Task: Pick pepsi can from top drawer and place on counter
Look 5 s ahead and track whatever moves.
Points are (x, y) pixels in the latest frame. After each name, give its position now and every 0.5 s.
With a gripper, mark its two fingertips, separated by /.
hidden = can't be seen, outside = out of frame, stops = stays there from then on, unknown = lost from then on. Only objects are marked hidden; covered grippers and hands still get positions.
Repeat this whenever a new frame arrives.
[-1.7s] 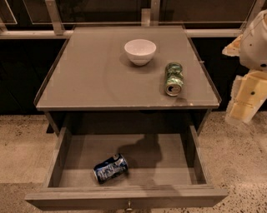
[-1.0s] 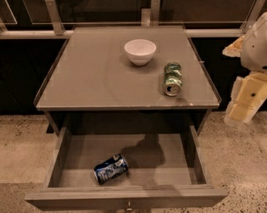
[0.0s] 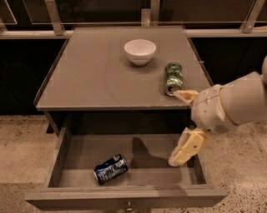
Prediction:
robot gripper: (174, 93)/(171, 163) (170, 94)/(167, 165) (165, 109)/(158, 179) (158, 129)/(147, 196) (155, 134)/(144, 199) (149, 131)/(141, 188) (146, 130)/(140, 184) (144, 130)/(139, 182) (140, 129)/(136, 177) (131, 128)/(128, 175) (125, 131)/(123, 178)

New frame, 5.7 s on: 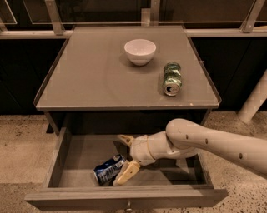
blue pepsi can: (111, 169) (110, 171) (109, 171) (109, 173) (108, 176) (110, 174) (113, 169) (115, 165) (115, 159) (118, 139) (119, 132)
robot gripper: (118, 136)/(116, 184) (115, 145)/(110, 185) (110, 154)/(107, 179) (110, 156)/(107, 181) (109, 163)/(108, 184) (111, 159)/(111, 182) (116, 154)/(114, 178) (117, 149)/(115, 175) (118, 142)/(114, 170) (122, 122)/(115, 151) (124, 115)/(116, 145)

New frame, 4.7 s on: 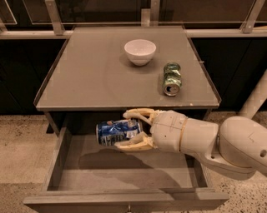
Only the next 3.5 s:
blue pepsi can: (119, 132) (116, 126) (109, 108) (103, 90) (101, 75) (103, 74) (104, 73) (104, 70)
robot gripper: (124, 115)/(116, 145) (121, 109)/(113, 138) (112, 90)/(107, 119) (106, 73)/(102, 101) (104, 59)/(100, 86) (107, 59)/(102, 84) (108, 59)/(103, 83) (109, 56)/(102, 80)

